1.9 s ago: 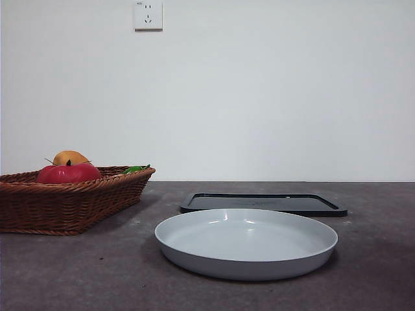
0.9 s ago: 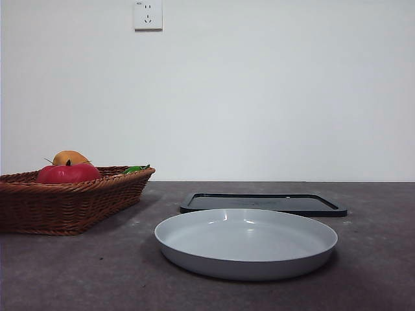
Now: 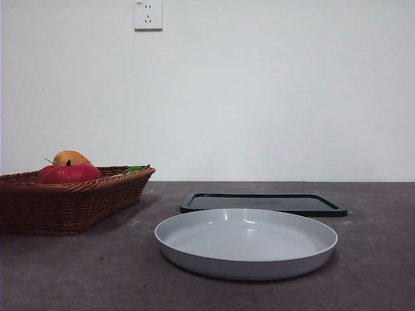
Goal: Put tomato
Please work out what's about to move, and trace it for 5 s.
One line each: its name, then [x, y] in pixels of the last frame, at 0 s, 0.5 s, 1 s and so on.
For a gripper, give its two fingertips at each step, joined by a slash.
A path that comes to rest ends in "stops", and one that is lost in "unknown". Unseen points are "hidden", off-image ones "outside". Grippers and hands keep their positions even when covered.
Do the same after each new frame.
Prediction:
red tomato: [69, 190] [69, 190] [69, 190] [69, 190] [69, 190] [69, 183] [152, 115] [210, 163] [236, 213] stops
left gripper: outside outside [37, 32]/[2, 54] [81, 127]/[39, 141] [89, 169]/[46, 178] [91, 171]/[54, 177] [172, 102]/[140, 118] [232, 155]/[198, 162] [262, 208]/[223, 205] [261, 186]/[207, 189] [223, 79]/[175, 103]

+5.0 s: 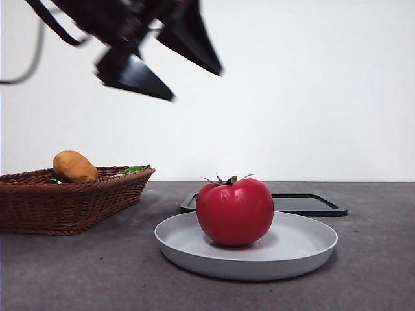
red tomato: [235, 213] [235, 213] [235, 213] [235, 213] [235, 213] [237, 210] [250, 102] [258, 168] [258, 186] stops
left gripper: [221, 75]/[174, 100] [83, 27]/[33, 59] outside outside outside outside outside outside outside outside outside
right gripper: outside [381, 0]/[409, 27] [304, 12]/[344, 70] [218, 129]/[269, 152] [202, 200]/[254, 203] [208, 220]/[257, 212] [225, 108]/[269, 107] [238, 175]/[275, 170] [239, 192]/[275, 187] [238, 161]/[279, 162] [266, 61]/[312, 75]

